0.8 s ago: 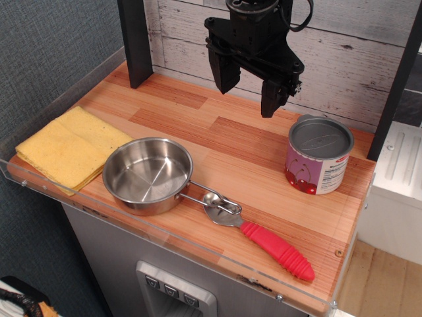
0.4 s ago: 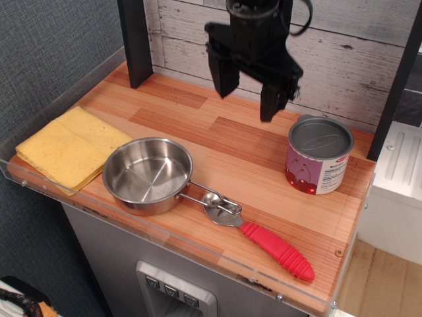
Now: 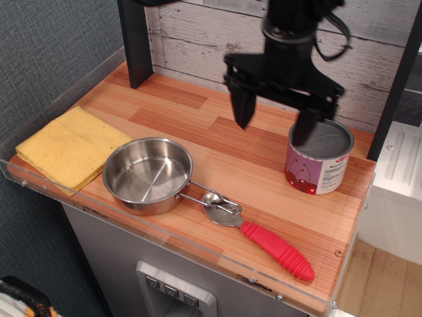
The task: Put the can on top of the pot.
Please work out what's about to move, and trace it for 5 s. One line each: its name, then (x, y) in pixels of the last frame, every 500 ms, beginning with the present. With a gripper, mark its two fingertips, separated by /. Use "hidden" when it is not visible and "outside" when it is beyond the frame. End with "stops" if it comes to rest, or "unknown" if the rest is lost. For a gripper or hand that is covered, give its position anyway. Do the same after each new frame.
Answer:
purple cherry can: (318, 156) (318, 156) (318, 156) (304, 149) (272, 131) (227, 112) (196, 98) (186, 94) (180, 91) stops
black robot gripper: (243, 128)/(297, 145) (299, 177)/(354, 177) (335, 202)/(385, 188) (310, 180)/(356, 163) (275, 158)/(316, 141) (229, 140)/(266, 125) (200, 126)/(234, 112) (190, 119)/(223, 105) (187, 118)/(220, 104) (195, 119)/(234, 112) (205, 117)/(251, 120)

